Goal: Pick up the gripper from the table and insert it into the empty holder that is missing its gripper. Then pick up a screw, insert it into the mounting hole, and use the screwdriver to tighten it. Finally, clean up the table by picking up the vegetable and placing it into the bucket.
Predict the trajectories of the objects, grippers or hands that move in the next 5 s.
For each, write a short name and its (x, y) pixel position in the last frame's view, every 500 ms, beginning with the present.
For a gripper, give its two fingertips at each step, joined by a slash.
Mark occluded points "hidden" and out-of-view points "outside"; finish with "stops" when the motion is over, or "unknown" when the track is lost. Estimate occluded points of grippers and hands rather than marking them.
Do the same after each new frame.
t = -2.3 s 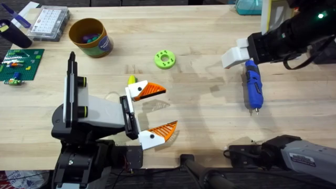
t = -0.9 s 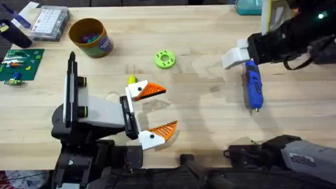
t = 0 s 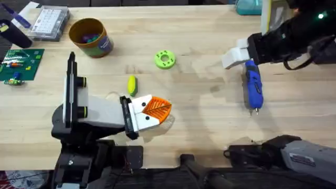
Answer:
robot's right gripper: (227, 67)/(255, 63) (237, 66)/(266, 64) (246, 72)/(273, 71) (240, 77)/(263, 74) (241, 81)/(255, 79) (248, 79)/(249, 79) (240, 78)/(257, 76) (243, 73)/(251, 71) (242, 73)/(253, 71) (239, 75)/(257, 72) (238, 77)/(256, 73)

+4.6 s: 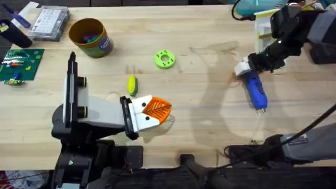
blue electric screwdriver: (255, 86) (254, 86) (254, 87) (254, 88) (254, 87) (257, 77) (262, 56) (262, 42) (226, 33) (166, 32) (129, 37)
robot's right gripper: (239, 75)/(257, 72) (238, 78)/(256, 74) (242, 78)/(252, 76) (247, 78)/(247, 78) (247, 79)/(247, 79) (249, 65)/(249, 65) (256, 37)/(256, 37) (256, 20)/(256, 20) outside outside (97, 5)/(97, 5)

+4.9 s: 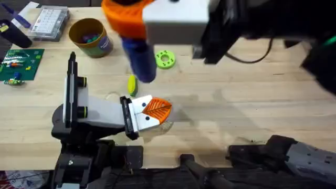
blue electric screwdriver: (131, 35) (120, 45) (117, 48) (114, 51) (112, 53) (113, 55) (113, 56) (112, 57) (112, 59) (113, 59) (135, 56)
robot's right gripper: outside (97, 33)/(97, 33) (95, 37)/(95, 37) (95, 45)/(95, 45) (92, 48)/(92, 48) (95, 52)/(95, 52) (94, 53)/(94, 53) stops

